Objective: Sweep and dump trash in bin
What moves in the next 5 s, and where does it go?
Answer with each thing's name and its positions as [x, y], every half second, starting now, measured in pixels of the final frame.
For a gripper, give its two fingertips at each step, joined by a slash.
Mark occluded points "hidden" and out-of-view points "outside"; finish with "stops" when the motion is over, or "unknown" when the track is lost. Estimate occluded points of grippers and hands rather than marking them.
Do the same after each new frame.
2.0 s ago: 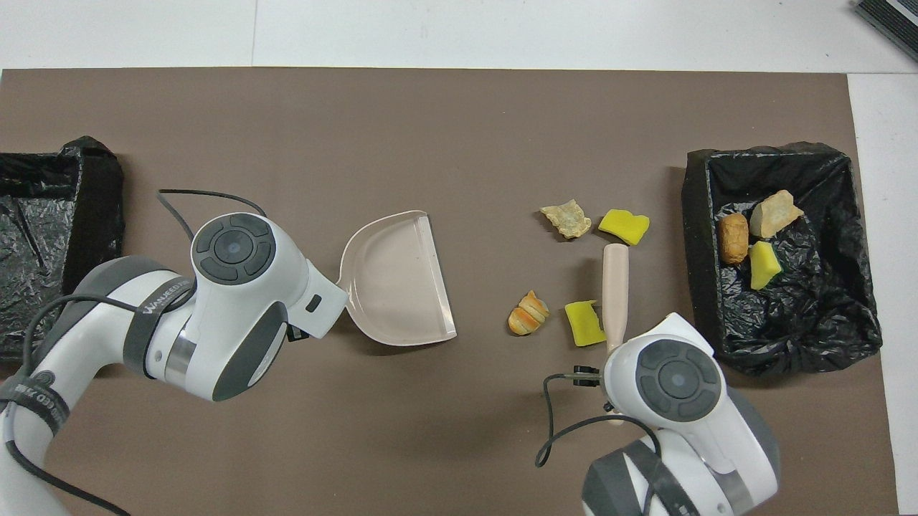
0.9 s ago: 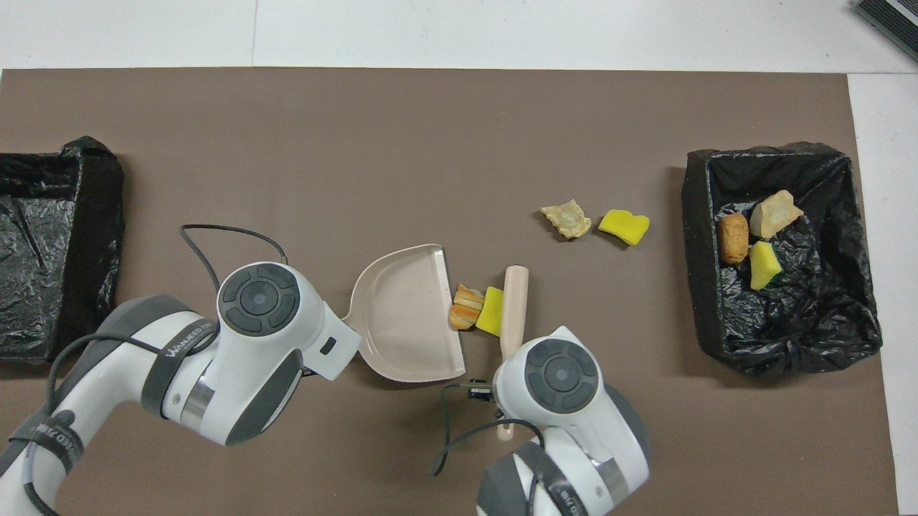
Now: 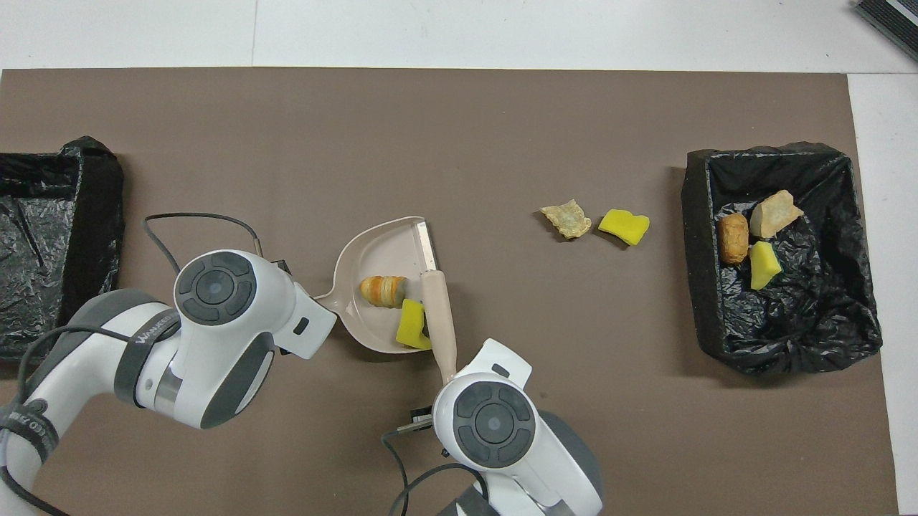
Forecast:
beige dustpan: [369, 288] [367, 264] [373, 255] [374, 254] [376, 256] [373, 261] [370, 265] [370, 261] [356, 255] [331, 244] [275, 225]
beige hand brush: [446, 354] [497, 309] [596, 238] [665, 232] [645, 254] [556, 265] [463, 309] [424, 338] [456, 334] [479, 355] [455, 401]
orange striped croissant piece: [383, 291] [376, 267] [377, 258] [380, 257] [380, 261] [377, 266] [373, 269] [365, 262] [353, 255] [329, 244] [274, 223]
yellow sponge block: [413, 325] [413, 297] [417, 287] [420, 285] [420, 289] [418, 294] [403, 302] [382, 296] [371, 289] [344, 280] [286, 264]
pale bread scrap: [567, 218] [567, 218] [567, 218] [567, 218] [567, 218] [495, 215] [422, 239] [407, 243] [390, 239] [364, 230] [305, 215]
yellow sponge wedge: [624, 225] [624, 225] hidden [624, 225] [614, 225] [523, 236] [428, 278] [400, 296] [416, 287] [391, 276] [323, 265]
robot's left gripper: [298, 317]/[294, 300] [291, 295]/[287, 278] [296, 291]/[291, 274] [299, 290]/[293, 274] [299, 294]/[294, 277] [296, 299]/[291, 282] [292, 303]/[287, 286] [295, 297]/[290, 280] [279, 286]/[276, 269] [257, 278]/[254, 261] [208, 257]/[206, 239]
robot's right gripper: [462, 407]/[447, 410] [516, 354]/[501, 358] [610, 282]/[594, 283] [678, 274]/[662, 275] [660, 292]/[644, 293] [574, 302]/[560, 305] [480, 354]/[465, 358] [446, 390]/[430, 395] [492, 379]/[475, 383] [495, 406]/[477, 408] [460, 457]/[442, 457]

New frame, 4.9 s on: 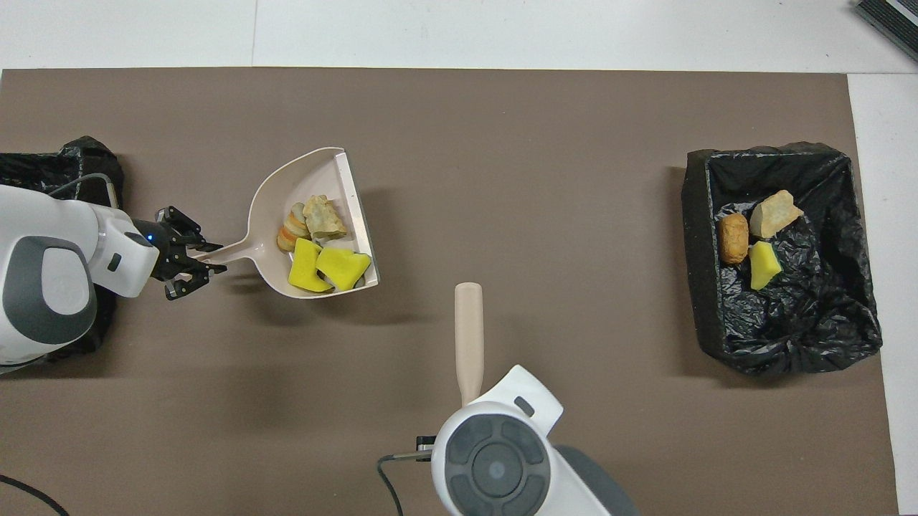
beige dustpan: [296, 228] [181, 214] [53, 242] [2, 245] hidden hidden hidden [62, 171] [183, 152] [287, 179] [373, 203]
beige hand brush: [470, 390] [385, 452] [386, 452] [397, 442] [395, 437] stops
orange striped croissant piece: [294, 226] [183, 209] [53, 232] hidden hidden [50, 204] [50, 204] hidden [50, 204] stops
yellow sponge block: [307, 267] [194, 254] [58, 279] hidden hidden [4, 254] stops
pale bread scrap: [324, 218] [218, 202] [90, 233] hidden hidden [3, 219] [3, 219] hidden [3, 219] stops
yellow sponge wedge: [343, 267] [235, 258] [98, 290] [2, 294] [9, 285] [19, 281] stops
robot's left gripper: [217, 263]/[214, 245] [91, 245]/[89, 226] outside outside outside outside outside outside [128, 214]/[113, 198] [299, 249]/[282, 242] [379, 273]/[359, 272]
robot's right gripper: [476, 446]/[458, 446] [395, 501]/[378, 501] [393, 497]/[377, 496] [405, 492]/[390, 492] [408, 486]/[376, 487] [432, 400]/[376, 396] [483, 300]/[429, 287] [638, 216]/[575, 206] [787, 225]/[707, 220] [834, 258]/[747, 252] [843, 257]/[761, 250]

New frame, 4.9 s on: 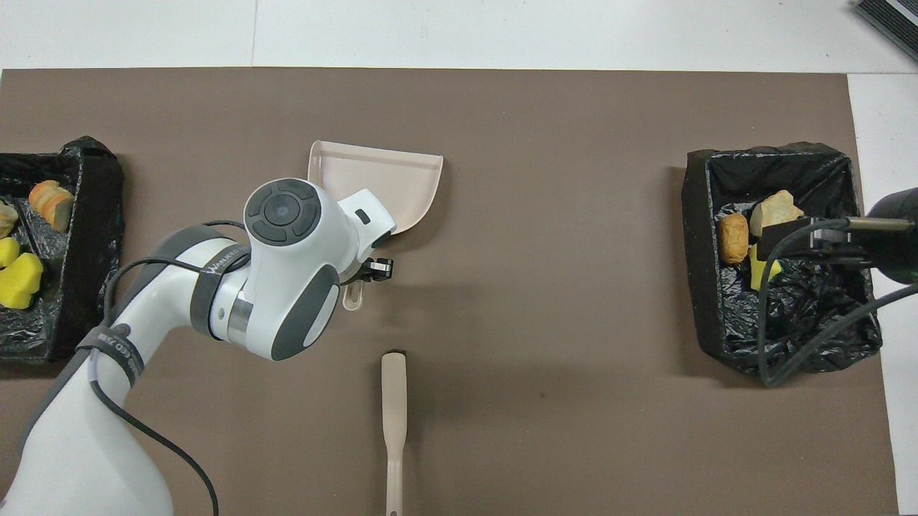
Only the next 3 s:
robot's left gripper: [369, 273]/[352, 272] [357, 238]/[305, 247] [222, 200]/[167, 210] [130, 201]/[65, 207] [105, 214]/[31, 217] [96, 222]/[20, 224] [95, 222]/[18, 224]

